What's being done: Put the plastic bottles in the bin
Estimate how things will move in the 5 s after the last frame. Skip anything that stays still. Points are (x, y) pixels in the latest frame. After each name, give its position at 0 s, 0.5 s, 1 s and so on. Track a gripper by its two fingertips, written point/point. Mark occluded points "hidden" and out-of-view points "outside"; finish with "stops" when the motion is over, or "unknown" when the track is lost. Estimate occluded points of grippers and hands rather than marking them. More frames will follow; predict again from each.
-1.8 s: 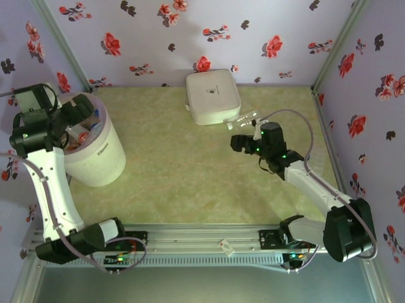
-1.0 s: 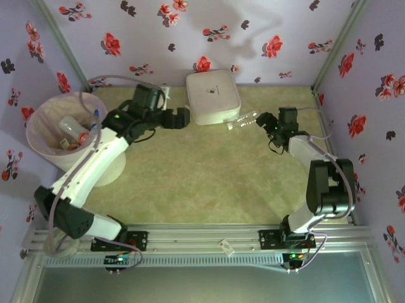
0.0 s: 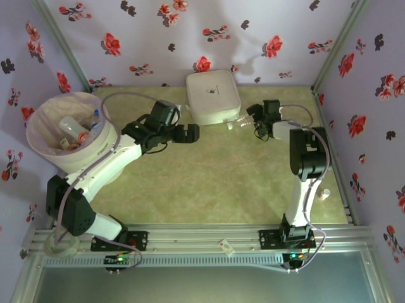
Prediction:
clear plastic bottle with white cap: (244, 120) (246, 122) (247, 124) (237, 128) (223, 133) (220, 130) (218, 127) (214, 113) (146, 96) (72, 87) (47, 108)
robot's left gripper: (173, 131)/(195, 132) (173, 131)/(195, 132) (174, 126)/(196, 127) (194, 128)/(214, 132) (211, 133)/(228, 136) (215, 136)/(227, 138) (217, 136)/(225, 136) (210, 128)/(218, 128) (149, 90)/(157, 88) (71, 100)/(79, 95) (49, 122)/(57, 115)
robot's right gripper: (251, 112)/(258, 127) (252, 114)/(257, 126) (256, 118)/(261, 129) (239, 117)/(249, 123) (226, 123)/(235, 128) (224, 119)/(232, 124) (224, 117)/(234, 123) (249, 116)/(261, 124) (250, 126)/(263, 134) stops

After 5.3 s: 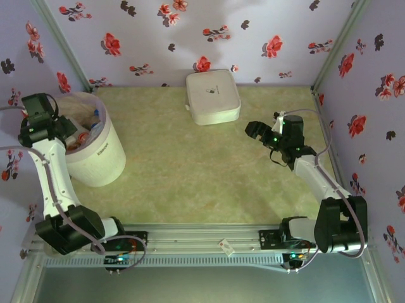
white bin with plastic liner: (77, 139) (75, 136) (78, 133) (78, 133) (78, 133) (78, 132) (77, 131) (75, 125) (74, 119) (70, 117) (68, 116)
robot's left gripper: (55, 134)/(63, 128) (52, 135)/(61, 131) (50, 138)/(72, 128) (40, 118)/(67, 107) (68, 102)/(97, 98) (119, 139)/(144, 141) (109, 163)/(132, 157) (108, 154)/(130, 150) (123, 142)/(145, 144) (115, 138)/(137, 139) (114, 138)/(136, 138)
robot's right gripper: (248, 127)/(261, 135) (247, 128)/(260, 135) (247, 128)/(260, 136) (247, 127)/(261, 135) (249, 124)/(264, 131) (257, 128)/(275, 134) (261, 129)/(279, 135) (271, 144)/(293, 149) (277, 146)/(299, 151) (276, 143)/(298, 148) (276, 140)/(298, 146)

